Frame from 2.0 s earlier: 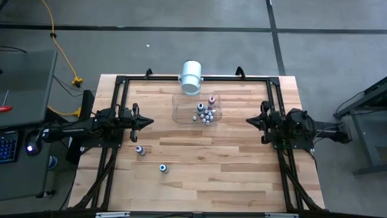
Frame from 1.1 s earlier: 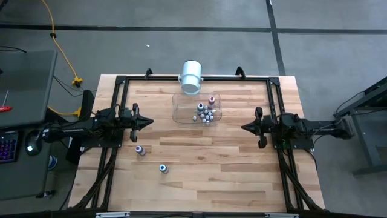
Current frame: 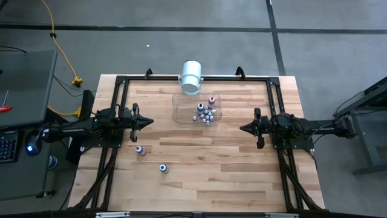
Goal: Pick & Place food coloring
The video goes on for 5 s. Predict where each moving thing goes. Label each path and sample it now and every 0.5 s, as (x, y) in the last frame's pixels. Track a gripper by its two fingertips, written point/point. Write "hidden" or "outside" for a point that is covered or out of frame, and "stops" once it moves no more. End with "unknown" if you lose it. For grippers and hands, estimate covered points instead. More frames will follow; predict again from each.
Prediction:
robot's left gripper: (154, 122)/(154, 122) (154, 122)/(154, 122) (152, 123)/(152, 123) (140, 113)/(140, 113) (134, 117)/(134, 117) (128, 131)/(128, 131) (130, 133)/(131, 140) (135, 137)/(137, 145) (136, 142)/(138, 150) stops

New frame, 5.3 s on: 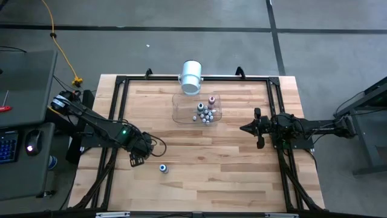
robot's left gripper: (137, 144)/(138, 152) (138, 146)/(138, 151) (139, 144)/(140, 149) (145, 137)/(145, 142) (153, 123)/(153, 128) (166, 110)/(166, 114) (179, 103)/(179, 107) (188, 105)/(186, 109) (190, 102)/(188, 106) (191, 106)/(189, 110) (190, 107)/(188, 111)

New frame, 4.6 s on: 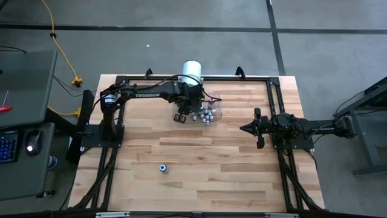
robot's left gripper: (190, 107)/(188, 111) (190, 108)/(189, 111) (191, 106)/(189, 112) (190, 97)/(188, 104) (185, 98)/(183, 106) (160, 124)/(156, 132) (152, 146)/(147, 153) (156, 155)/(151, 165) (163, 160)/(157, 171) stops

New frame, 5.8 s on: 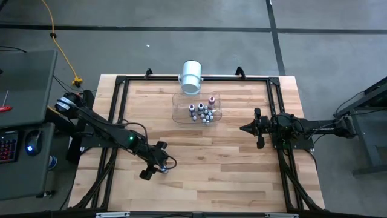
blue food coloring bottle: (164, 169) (164, 169) (164, 169) (164, 170) (164, 170) (164, 167) (165, 160) (166, 153) (167, 142) (177, 124) (186, 113)
robot's left gripper: (166, 165)/(162, 172) (166, 165)/(162, 172) (166, 165)/(162, 172) (164, 163)/(160, 171) (163, 165)/(160, 171) (162, 167)/(160, 171) (164, 162)/(162, 166) (164, 150)/(163, 155) (164, 139)/(163, 144) (174, 121)/(173, 126) (186, 106)/(185, 111)

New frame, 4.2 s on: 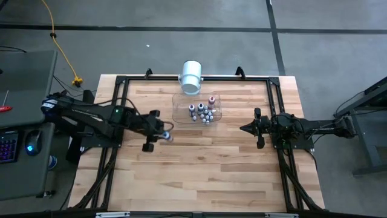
blue food coloring bottle: (167, 136) (183, 116) (187, 111) (191, 115) stops
robot's left gripper: (166, 132)/(165, 138) (181, 113)/(180, 118) (186, 107)/(186, 112) (189, 111)/(190, 115) (192, 113)/(192, 117) (191, 112)/(192, 118) (189, 107)/(191, 115) (185, 107)/(186, 117) (171, 116)/(171, 125) (161, 120)/(160, 129) (158, 125)/(156, 133)

